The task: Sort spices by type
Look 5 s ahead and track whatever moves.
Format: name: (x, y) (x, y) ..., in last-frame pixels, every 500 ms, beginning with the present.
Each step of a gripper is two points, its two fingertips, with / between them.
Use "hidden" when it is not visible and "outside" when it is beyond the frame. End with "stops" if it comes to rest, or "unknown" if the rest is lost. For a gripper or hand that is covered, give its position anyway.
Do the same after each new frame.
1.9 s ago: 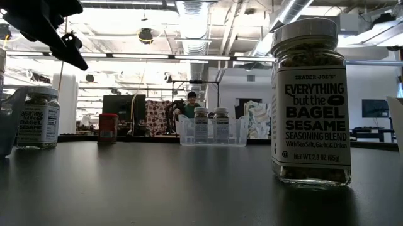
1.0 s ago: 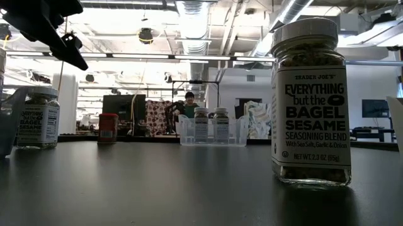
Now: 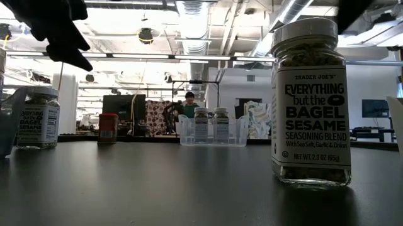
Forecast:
robot's left gripper: (92, 67)/(88, 50) (96, 66)/(96, 50) (105, 55)/(102, 42) (105, 42)/(96, 30) (70, 60)/(46, 48) (57, 76)/(26, 66) (46, 98)/(14, 92) (48, 106)/(22, 99) (55, 105)/(33, 99) (55, 110)/(32, 106) (52, 110)/(36, 107)
robot's right gripper: (332, 49)/(334, 56) (282, 51)/(300, 54) (258, 77)/(273, 91) (261, 66)/(269, 86) (270, 79)/(277, 95) (270, 80)/(277, 96) (267, 81)/(276, 97) (266, 82)/(276, 98) (266, 82)/(276, 98) (267, 83)/(277, 99) (268, 85)/(278, 100)

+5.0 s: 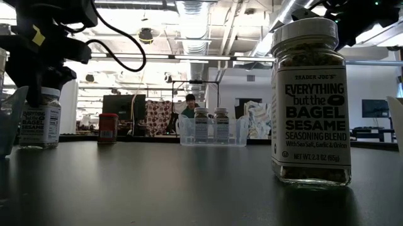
white-lidded bagel seasoning jar: (40, 118) (49, 112) (99, 93) (150, 84) (200, 75) (204, 89) (203, 101) (201, 111) (197, 114) (198, 122) (200, 123)
robot's left gripper: (52, 110)/(36, 107) (57, 103)/(49, 100) (101, 87)/(100, 82) (175, 52)/(179, 44) (199, 72)/(202, 68) (204, 87)/(204, 84) (200, 96)/(200, 93) (202, 106)/(201, 105) (196, 110)/(195, 109) (198, 119)/(197, 117) (202, 118)/(202, 117)
robot's right gripper: (268, 85)/(278, 100) (279, 79)/(289, 95) (304, 69)/(309, 85) (328, 84)/(329, 98) (328, 84)/(330, 98) (321, 86)/(327, 99) (318, 87)/(326, 99) stops

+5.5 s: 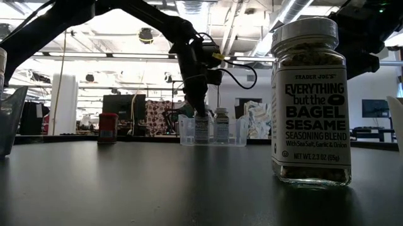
robot's left gripper: (202, 118)/(202, 117) (202, 117)/(202, 116) (196, 96)/(198, 92) (208, 68)/(209, 59) (218, 84)/(217, 70) (173, 77)/(166, 58) (142, 50)/(124, 24) (117, 47)/(87, 21) (115, 48)/(84, 23) stops
robot's right gripper: (319, 89)/(327, 101) (319, 89)/(327, 101) (319, 89)/(327, 101) (319, 91)/(327, 102) (309, 99)/(314, 107) (301, 73)/(299, 90) (264, 27)/(265, 46) (244, 15)/(255, 44) (257, 4)/(263, 39) (282, 44)/(280, 71) (293, 83)/(287, 101)

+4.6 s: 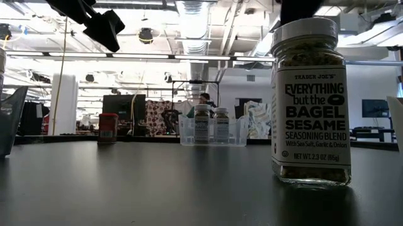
white-lidded bagel seasoning jar: (310, 103) (310, 103) (310, 103) (307, 105) (291, 87) (271, 64) (255, 67) (243, 87) (230, 107) (228, 123) (228, 124)
robot's left gripper: (115, 48)/(84, 23) (114, 49)/(83, 25) (114, 49)/(83, 25) (115, 48)/(82, 25) (117, 45)/(88, 19) (138, 48)/(123, 30) (153, 52)/(149, 38) (154, 55)/(153, 42) (154, 57)/(154, 45) stops
robot's right gripper: (283, 52)/(281, 78) (287, 90)/(283, 108) (283, 110)/(280, 122) (286, 138)/(282, 144) (303, 130)/(299, 133) (255, 74)/(253, 78) (252, 73)/(251, 76) (234, 101)/(233, 101) (227, 116)/(226, 115) (226, 131)/(225, 130) (223, 129)/(222, 128)

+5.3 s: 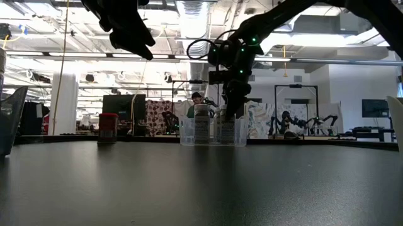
robot's left gripper: (153, 57)/(154, 46) (153, 58)/(154, 46) (154, 57)/(155, 45) (157, 54)/(164, 41) (156, 58)/(160, 51) (139, 72)/(133, 69) (118, 87)/(101, 88) (118, 103)/(96, 104) (121, 113)/(99, 113) (117, 115)/(97, 115) (118, 116)/(102, 116)
robot's right gripper: (223, 128)/(222, 127) (226, 117)/(226, 117) (230, 94)/(231, 96) (252, 80)/(254, 87) (285, 86)/(296, 93) (286, 79)/(299, 86) (280, 92)/(294, 97) (276, 91)/(290, 96) (275, 90)/(289, 96) (275, 90)/(288, 96) (269, 87)/(283, 94)

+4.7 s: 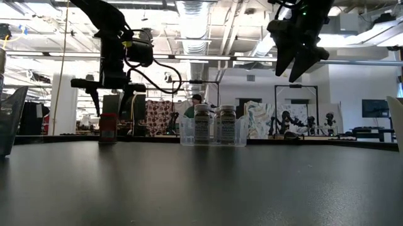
robot's left gripper: (118, 116)/(100, 116) (119, 115)/(104, 116) (117, 114)/(102, 115) (127, 89)/(113, 90) (132, 62)/(129, 58) (125, 66)/(118, 64) (133, 67)/(120, 66) (132, 68)/(127, 67) (119, 85)/(102, 82) (118, 100)/(93, 99) (117, 113)/(91, 112)
robot's right gripper: (274, 90)/(287, 95) (269, 87)/(283, 94) (269, 87)/(283, 94) (274, 90)/(285, 94) (278, 89)/(285, 93) (276, 88)/(283, 92) (274, 87)/(285, 93) (272, 86)/(286, 93) (270, 86)/(286, 93) (266, 84)/(282, 91) (267, 84)/(282, 91)

